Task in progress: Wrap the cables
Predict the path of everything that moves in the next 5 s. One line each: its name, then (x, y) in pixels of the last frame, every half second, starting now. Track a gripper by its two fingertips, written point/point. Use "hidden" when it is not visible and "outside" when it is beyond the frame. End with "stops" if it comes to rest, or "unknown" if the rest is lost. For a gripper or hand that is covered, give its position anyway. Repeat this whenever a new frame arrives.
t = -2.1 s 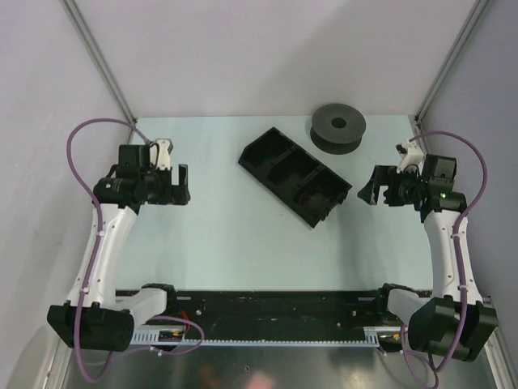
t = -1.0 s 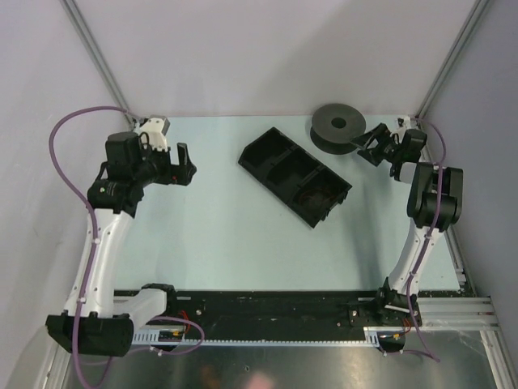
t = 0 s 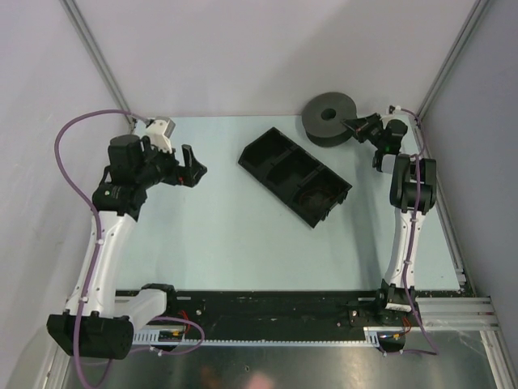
dark grey spool: (329, 119) (327, 85) (240, 209) (244, 247) (249, 246) stops
robot's left gripper: (180, 162)/(206, 168) (169, 161)/(197, 164) (162, 160)/(191, 162) (162, 161)/(191, 163) (163, 162)/(192, 164) (167, 164)/(195, 168) (176, 169)/(202, 176) (179, 169)/(204, 176) stops
robot's right gripper: (343, 120)/(343, 120) (346, 91)/(346, 91) (257, 199)/(257, 199) (260, 234)/(260, 234) (267, 222)/(275, 222) (309, 189)/(320, 180) (325, 203)/(330, 189) (324, 200)/(327, 189) (324, 204)/(326, 191) (321, 207)/(323, 191) (323, 203)/(324, 191)

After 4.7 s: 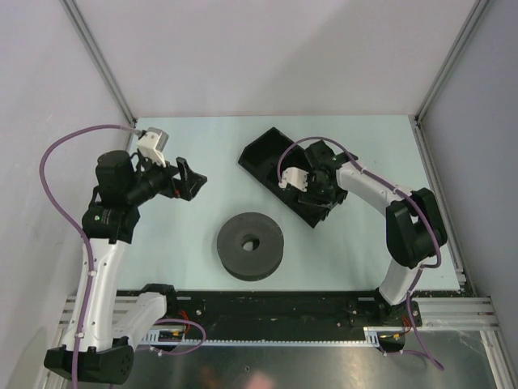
thin brown cable: hidden hidden (320, 177) (320, 146) (307, 163) (285, 190) (273, 197) (265, 197) (259, 197) (259, 195) (249, 184)
robot's left gripper: (180, 169)/(205, 177) (180, 169)/(206, 176) (176, 150)/(202, 163) (196, 145)/(215, 166) (215, 138)/(229, 169) (248, 143)/(255, 153) (253, 159)/(257, 157) (256, 160)/(258, 155) (256, 155)/(257, 153) (245, 147)/(245, 147) (182, 128)/(182, 128)
robot's right gripper: (322, 206)/(324, 192) (323, 197)/(323, 197) (341, 152)/(341, 152) (353, 103)/(353, 103) (326, 135)/(326, 135) (297, 178)/(297, 178) (283, 178)/(283, 178) (270, 177)/(270, 177) (265, 179)/(265, 179) (267, 195)/(269, 172) (310, 206)/(315, 181)

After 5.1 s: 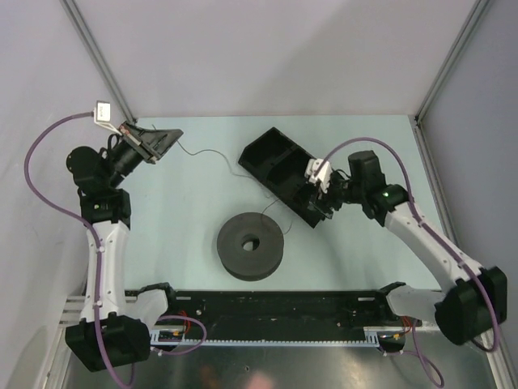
thin brown cable: (245, 180) (235, 193) (235, 193) (235, 193) (235, 193) (235, 195) (262, 174) (253, 215) (256, 216) stops
robot's left gripper: (180, 130)/(180, 130) (180, 132)/(180, 132) (180, 133)/(180, 133) (180, 133)/(180, 133) (180, 133)/(180, 133) (179, 132)/(179, 132) (171, 129)/(171, 129) (170, 134)/(170, 134) (173, 142)/(173, 142) stops
robot's right gripper: (308, 207)/(314, 186) (298, 210)/(306, 198) (299, 201)/(305, 194) (302, 202)/(308, 194) (300, 202)/(305, 194) (304, 195)/(304, 195) (346, 167)/(346, 167) (352, 231)/(352, 231) (344, 247)/(344, 245) (334, 253)/(340, 240) (321, 248)/(329, 239)

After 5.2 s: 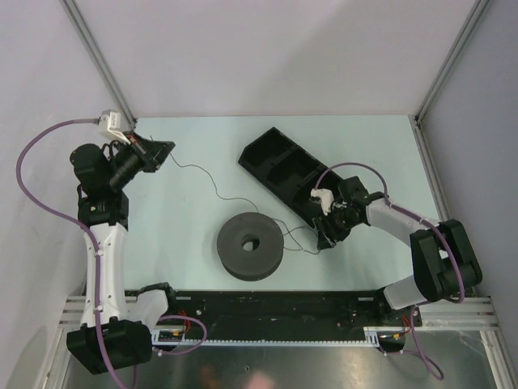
thin brown cable: (256, 212) (256, 212) (255, 211) (263, 197) (285, 185) (293, 194) (294, 202) (295, 207) (295, 211) (294, 210) (290, 206)
robot's left gripper: (173, 143)/(173, 143) (172, 142)/(172, 142) (172, 142)/(172, 142) (153, 126)/(153, 126) (138, 136)/(138, 136) (140, 149)/(140, 149) (144, 162)/(144, 162) (147, 170)/(147, 170) (147, 172)/(147, 172) (147, 174)/(147, 174) (139, 173)/(139, 173)
robot's right gripper: (318, 248)/(325, 240) (313, 245)/(321, 239) (316, 242)/(316, 242) (381, 210)/(381, 210) (456, 229)/(456, 229) (468, 238)/(468, 238) (468, 243)/(468, 243) (467, 247)/(467, 247) (463, 251)/(463, 251) (459, 252)/(459, 252) (454, 244)/(454, 244)

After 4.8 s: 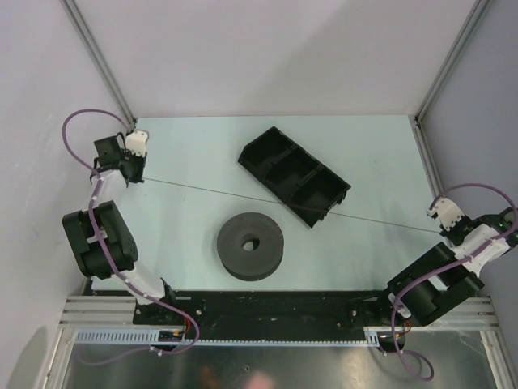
dark grey spool: (250, 246) (250, 246) (250, 246) (250, 246) (250, 246) (250, 246) (250, 246) (250, 246) (249, 240) (247, 221) (240, 212)
thin brown cable: (292, 206) (284, 206) (293, 215) (315, 223) (318, 225) (315, 223) (315, 220) (331, 213) (332, 216) (332, 216) (328, 220)
robot's left gripper: (140, 173)/(140, 173) (137, 164)/(137, 164) (203, 130)/(203, 130) (255, 145)/(255, 145) (271, 151)/(271, 151) (272, 153)/(272, 153) (226, 151)/(242, 166) (222, 207)/(235, 214) (234, 230)/(239, 232) (241, 221)/(241, 221) (236, 216)/(236, 216)
robot's right gripper: (458, 238)/(458, 238) (447, 239)/(447, 239) (412, 247)/(430, 224) (358, 191)/(373, 168) (269, 180)/(278, 152) (258, 164)/(258, 164) (292, 152)/(292, 152) (344, 136)/(344, 136) (342, 143)/(342, 143) (340, 143)/(340, 143) (326, 153)/(326, 153)

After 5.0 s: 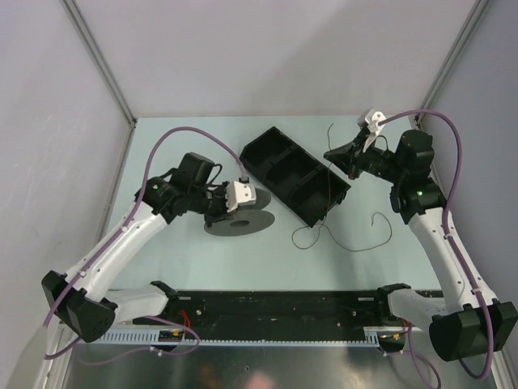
dark grey spool: (239, 211) (240, 225) (244, 226) (247, 226) (249, 225) (252, 224) stops
robot's left gripper: (236, 217)/(236, 217) (238, 221)/(238, 228) (239, 214)/(239, 232) (240, 206)/(241, 231) (243, 179)/(248, 208) (268, 160)/(274, 181) (287, 160)/(289, 175) (295, 168)/(296, 177) (297, 175)/(297, 175) (289, 193)/(289, 193) (279, 191)/(282, 205)
robot's right gripper: (325, 154)/(325, 154) (317, 161)/(317, 161) (317, 164)/(317, 164) (316, 165)/(316, 165) (316, 173)/(316, 173) (299, 182)/(299, 182) (291, 182)/(291, 182) (288, 185)/(288, 185) (287, 184)/(287, 184) (299, 179)/(299, 179) (296, 185)/(296, 185)

